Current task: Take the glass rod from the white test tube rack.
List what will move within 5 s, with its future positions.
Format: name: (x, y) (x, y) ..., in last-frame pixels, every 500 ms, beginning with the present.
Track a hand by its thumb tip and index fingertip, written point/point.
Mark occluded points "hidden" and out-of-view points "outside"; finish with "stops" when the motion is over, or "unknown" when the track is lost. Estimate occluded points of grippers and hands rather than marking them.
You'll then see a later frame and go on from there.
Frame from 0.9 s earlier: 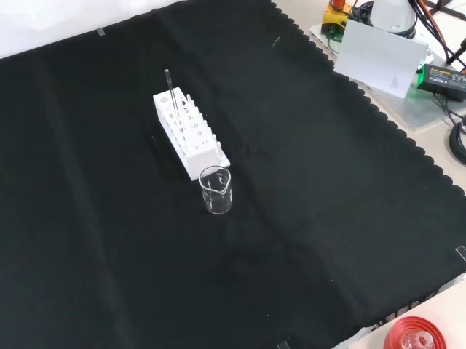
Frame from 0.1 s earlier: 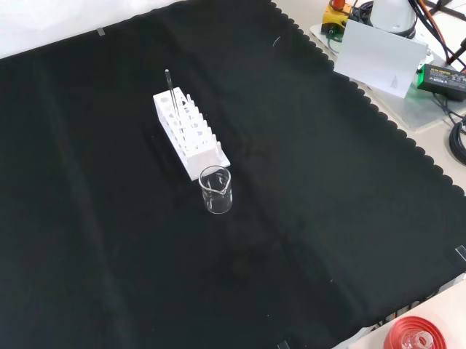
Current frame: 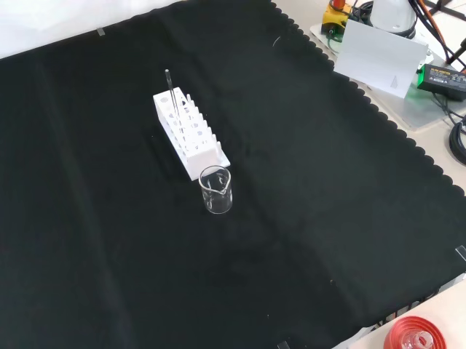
five-fingered robot hand: outside outside outside outside outside outside outside (194, 27)/(140, 22) (191, 33)/(138, 29) (186, 48)/(134, 47) (180, 66)/(133, 68)

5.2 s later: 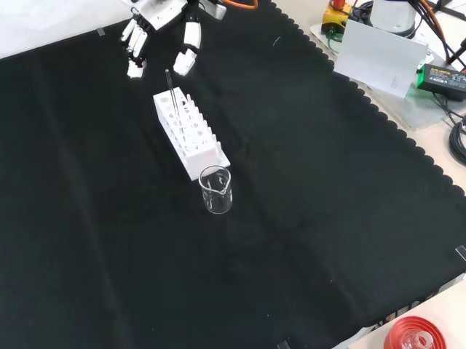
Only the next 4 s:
glass rod: (176, 110) (176, 110) (176, 110) (176, 110) (177, 106) (176, 95) (176, 83) (183, 64) (189, 62)
five-fingered robot hand: (179, 72)/(135, 75) (182, 76)/(141, 80) (183, 79)/(155, 83) (179, 82)/(162, 85) (176, 78)/(167, 79) (177, 67)/(168, 67) (179, 53)/(170, 53) (188, 33)/(179, 31) (195, 29)/(186, 27)

